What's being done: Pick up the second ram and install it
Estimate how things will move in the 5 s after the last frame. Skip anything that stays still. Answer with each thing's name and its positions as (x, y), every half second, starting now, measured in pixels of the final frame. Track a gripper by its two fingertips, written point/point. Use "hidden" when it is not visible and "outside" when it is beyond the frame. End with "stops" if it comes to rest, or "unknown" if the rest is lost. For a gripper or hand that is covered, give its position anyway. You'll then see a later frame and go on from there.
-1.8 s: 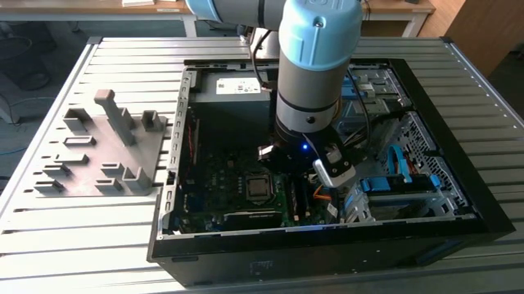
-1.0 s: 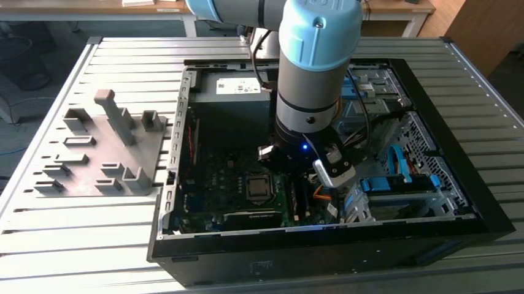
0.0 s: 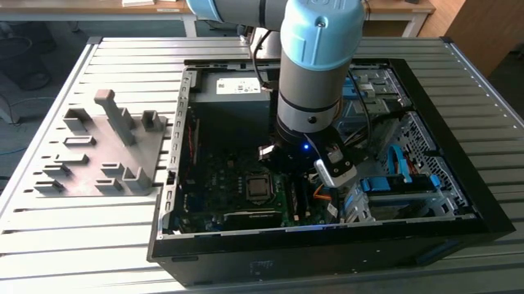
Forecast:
gripper: (294, 180)/(292, 181) (294, 181)/(292, 181) (294, 181)/(292, 181) (294, 181)/(292, 181) (294, 182)/(292, 182) (294, 182)/(292, 182) (294, 182)/(292, 182) (296, 182)/(290, 182) (298, 176)/(291, 176) (297, 167)/(296, 167) (297, 167)/(297, 167)

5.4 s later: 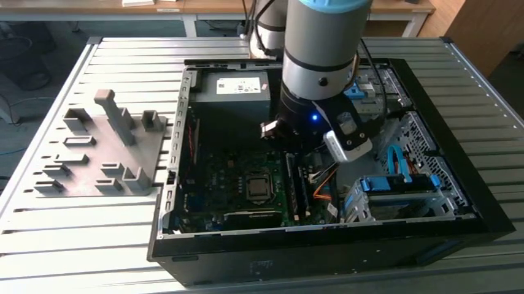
gripper: (297, 164)/(297, 164) (299, 159)/(299, 159) (299, 159)/(299, 159) (299, 158)/(299, 158) (299, 158)/(299, 158) (296, 159)/(296, 159) (294, 154)/(293, 154) (292, 149)/(291, 149) (291, 149)/(290, 149) (290, 152)/(290, 152) (290, 155)/(290, 155)

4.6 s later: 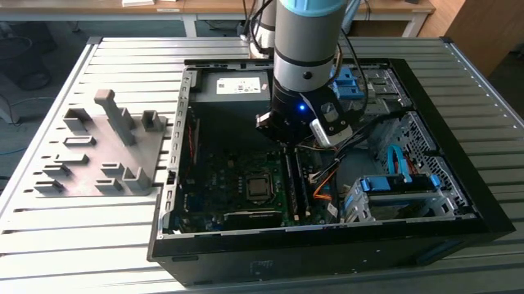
gripper: (290, 153)/(290, 153) (290, 155)/(290, 155) (289, 155)/(289, 155) (289, 156)/(289, 156) (289, 157)/(289, 157) (289, 157)/(289, 157) (289, 158)/(289, 158) (290, 154)/(290, 154) (290, 153)/(290, 153) (291, 159)/(291, 159) (291, 167)/(291, 167)

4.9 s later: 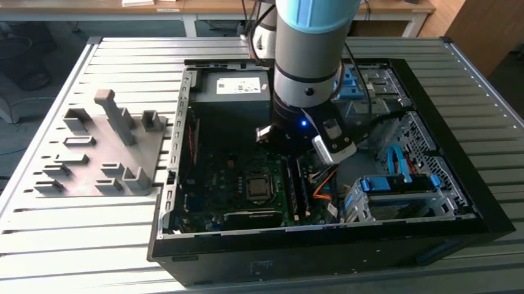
gripper: (291, 166)/(291, 166) (292, 175)/(292, 175) (293, 184)/(293, 184) (293, 189)/(293, 189) (293, 193)/(293, 193) (293, 196)/(293, 196) (295, 192)/(294, 192) (296, 188)/(296, 188) (297, 182)/(296, 182) (295, 172)/(295, 172) (294, 166)/(294, 166)

